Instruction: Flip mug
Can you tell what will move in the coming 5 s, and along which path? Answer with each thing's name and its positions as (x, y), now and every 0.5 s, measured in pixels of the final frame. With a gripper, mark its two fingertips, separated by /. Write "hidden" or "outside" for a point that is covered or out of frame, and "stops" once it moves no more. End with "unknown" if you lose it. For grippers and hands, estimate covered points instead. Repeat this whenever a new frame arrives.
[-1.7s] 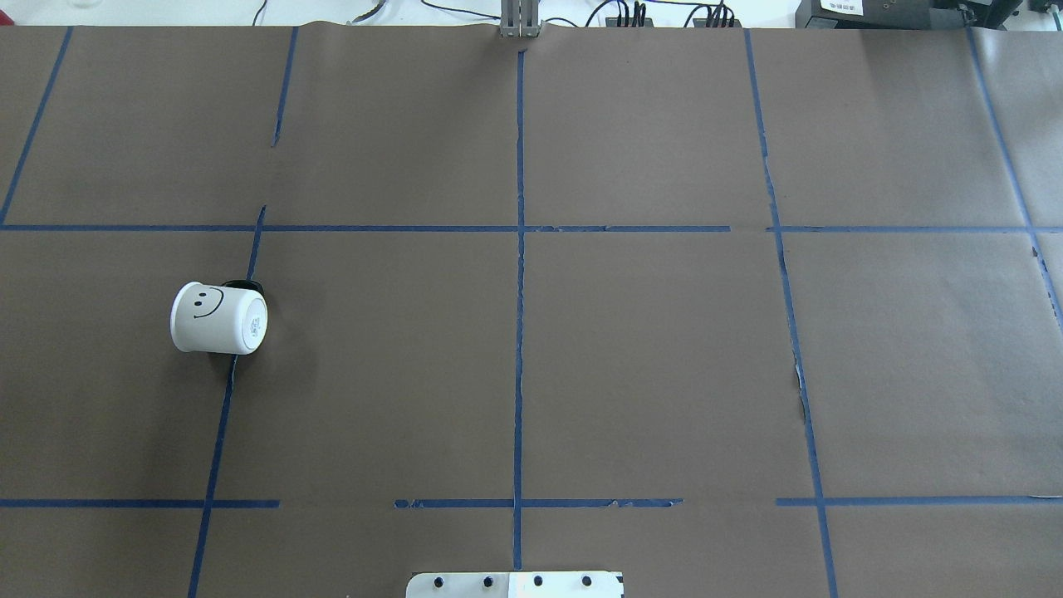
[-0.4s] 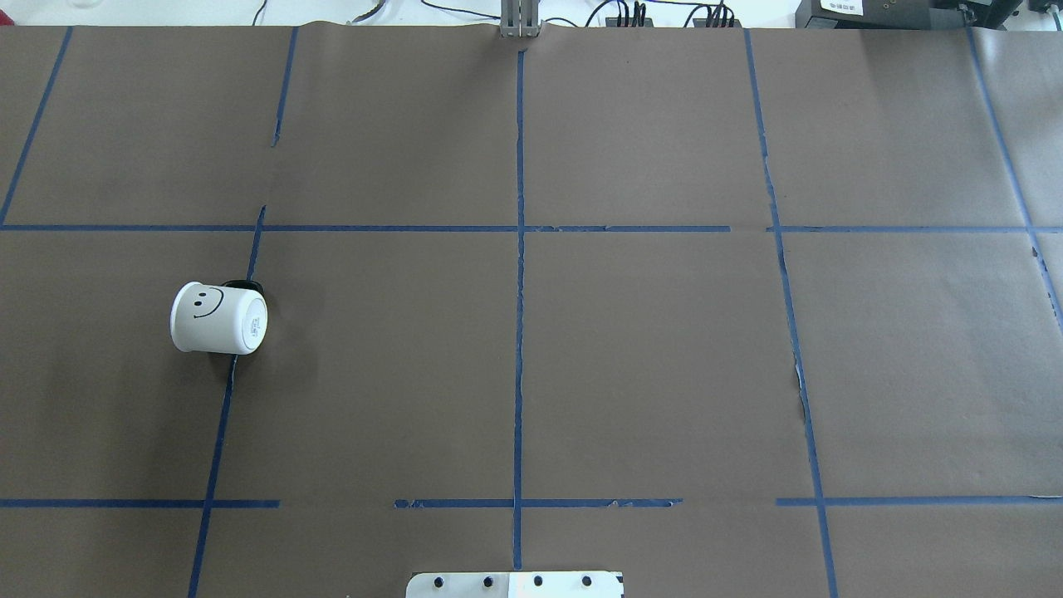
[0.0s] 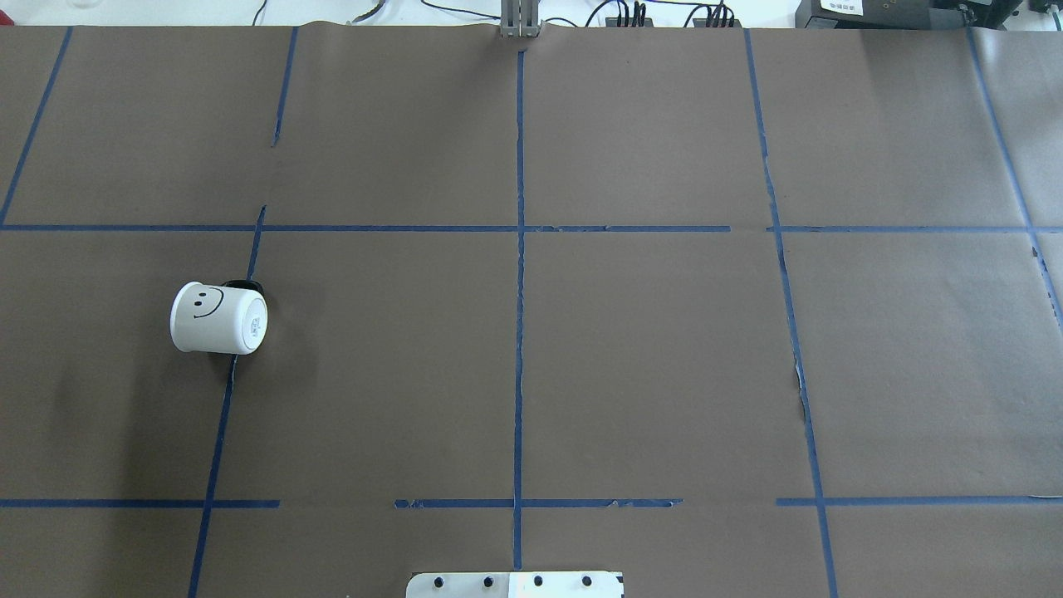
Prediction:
white mug with smiley face: (219, 317) (219, 317) (219, 317) (219, 317) (221, 318) (226, 320) (241, 310) (278, 276) (327, 244) (392, 230) (453, 241)
robot's left gripper: outside (16, 297)/(65, 290) (145, 297)/(171, 286) (184, 305)/(199, 296) (199, 313)/(211, 306) (217, 317)/(221, 307) (235, 302)/(236, 298) (266, 251)/(266, 249) (325, 224)/(326, 221) (405, 200)/(408, 197) (477, 218)/(480, 216)

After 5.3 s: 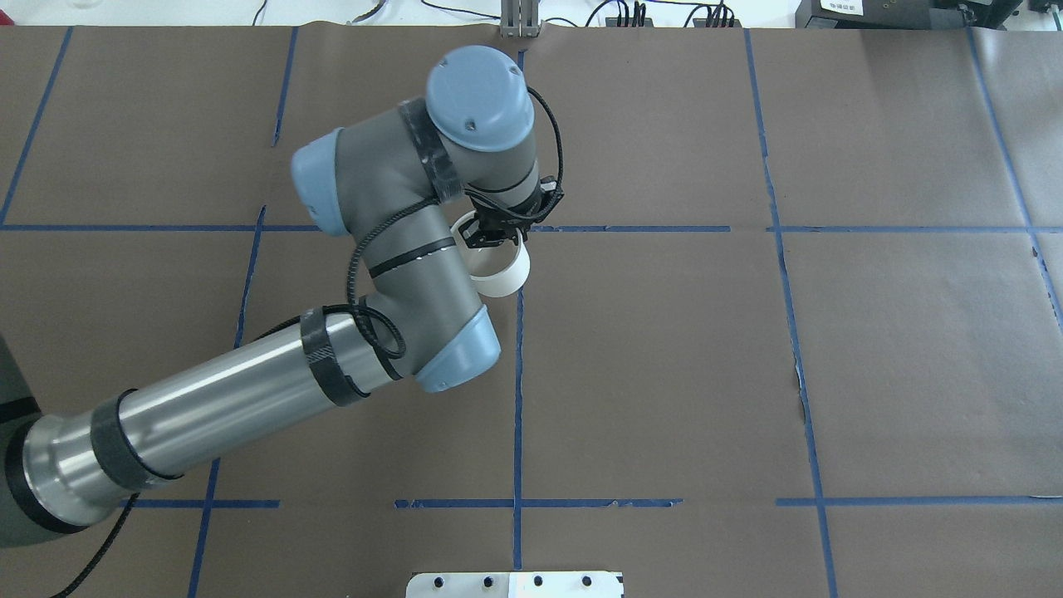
white mug with smiley face: (492, 256) (508, 298) stops
robot's left gripper: (512, 238)/(515, 236) (522, 286)/(534, 281) (505, 292)/(549, 273) (364, 226)/(435, 213) (52, 137)/(128, 156) outside outside outside outside stops

